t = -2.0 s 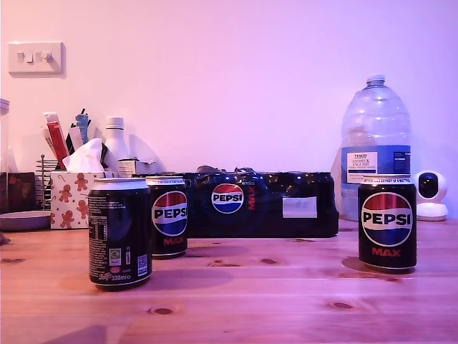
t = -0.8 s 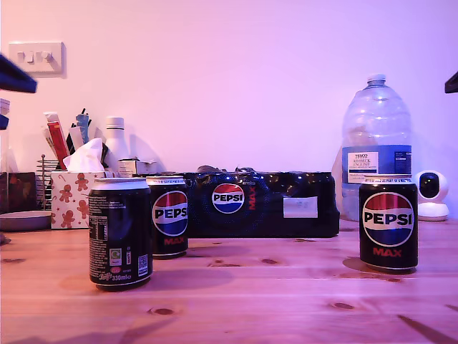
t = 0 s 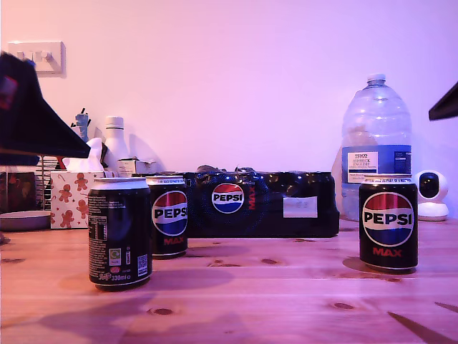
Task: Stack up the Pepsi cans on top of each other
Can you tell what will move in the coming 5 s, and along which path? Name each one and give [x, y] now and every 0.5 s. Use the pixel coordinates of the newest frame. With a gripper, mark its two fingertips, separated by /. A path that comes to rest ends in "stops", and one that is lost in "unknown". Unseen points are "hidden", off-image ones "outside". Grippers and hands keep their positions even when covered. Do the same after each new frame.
black Pepsi Max can: [120, 234] [120, 234] [120, 234] [129, 234] [164, 237] [212, 241] [234, 243] stops
left gripper: [89, 153]/[39, 161] [59, 164]/[39, 167] [67, 187]/[58, 188] [94, 214]/[89, 214] [138, 220]/[134, 218] [182, 227]/[178, 225] [193, 226]/[188, 224] [176, 219]/[168, 217] [164, 215]/[151, 212] [171, 223]/[145, 216] [182, 223]/[150, 216]
right gripper: [429, 115]/[457, 125] [428, 129]/[457, 137] [425, 130]/[457, 137] [424, 129]/[457, 136] [425, 129]/[457, 137] [425, 129]/[457, 137] [426, 130]/[457, 137] [429, 131]/[457, 139] [432, 133]/[457, 140] [432, 133]/[457, 140] [431, 142]/[457, 148]

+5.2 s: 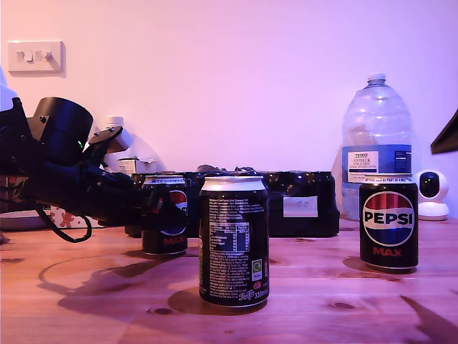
black Pepsi Max can: [388, 224] [388, 224] [388, 224] [388, 224] [388, 224] [389, 223] [382, 220] [356, 207] [312, 161] [269, 116] [251, 102]
right gripper: [431, 149]/[457, 154] [412, 171]/[449, 173] [392, 193]/[439, 191] [371, 206]/[420, 204] [357, 228]/[405, 222] [357, 237]/[401, 229] [350, 233]/[390, 226] [326, 220]/[366, 215] [280, 179]/[326, 177] [235, 139]/[286, 138] [216, 127]/[271, 127]

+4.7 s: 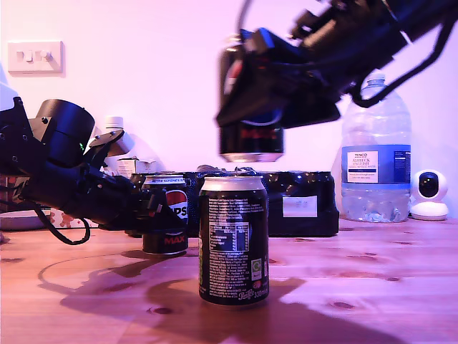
black Pepsi Max can: [251, 98] [250, 105] [228, 99] [226, 97] [234, 112] stops
right gripper: [216, 123]/[270, 123] [215, 130]/[272, 129] [191, 127]/[250, 124] [189, 123]/[248, 123] [195, 138]/[256, 138] [195, 138]/[256, 139] [195, 138]/[256, 139] [195, 138]/[256, 139] [194, 138]/[256, 139] [194, 138]/[256, 138] [196, 138]/[260, 138]

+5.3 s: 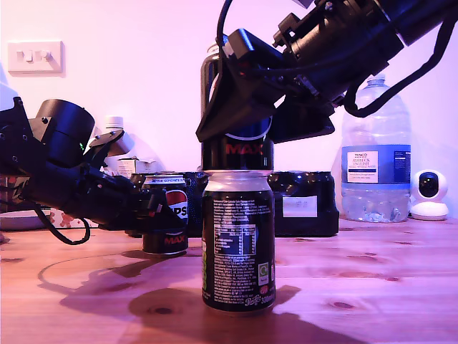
black Pepsi Max can: [165, 216] [165, 216] [165, 216] [164, 208] [160, 187] [156, 166] [147, 124] [134, 55] [137, 17] hidden [202, 0]
left gripper: [185, 226]/[162, 219] [185, 226]/[162, 219] [185, 226]/[162, 219] [183, 218]/[160, 212] [180, 200]/[156, 194] [177, 182]/[152, 176] [168, 142]/[142, 138] [153, 75]/[128, 75] [155, 34]/[129, 41] outside outside
right gripper: [198, 138]/[262, 138] [192, 139]/[271, 143] [190, 98]/[272, 108] [188, 73]/[273, 87] outside outside outside outside outside outside outside

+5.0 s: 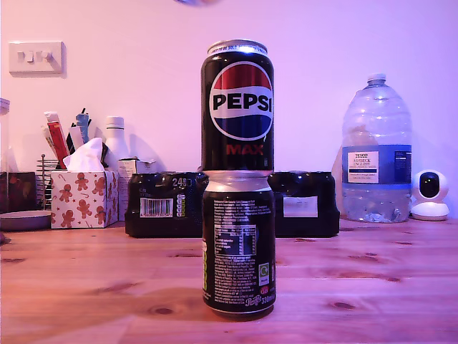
black Pepsi Max can: [202, 0] [223, 0] [248, 0] [245, 0] [242, 0] [243, 0] [244, 0] [244, 0] [242, 0] [242, 0] [229, 0]
left gripper: outside outside [266, 0]/[234, 9] [261, 0]/[230, 14] [257, 0]/[227, 20] [259, 3]/[228, 25] [260, 4]/[229, 26] [259, 4]/[228, 27] [257, 4]/[226, 27] [257, 5]/[226, 27] [245, 3]/[214, 24]

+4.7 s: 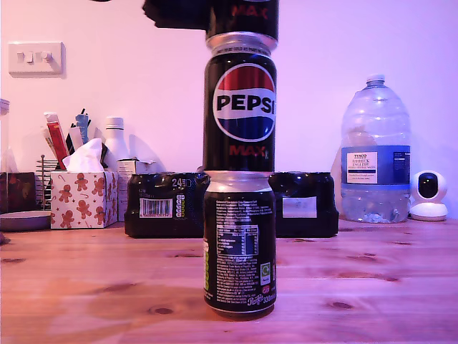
black Pepsi Max can: [243, 0] [229, 0] [228, 0] [232, 0] [233, 0] [229, 0] [235, 0] stops
left gripper: [258, 5]/[227, 27] [244, 3]/[213, 24] [243, 2]/[211, 24] [247, 1]/[215, 23] [247, 0]/[216, 22] [243, 0]/[212, 21] [249, 3]/[218, 24] [250, 3]/[218, 25] [249, 3]/[216, 26] [255, 1]/[211, 24] outside

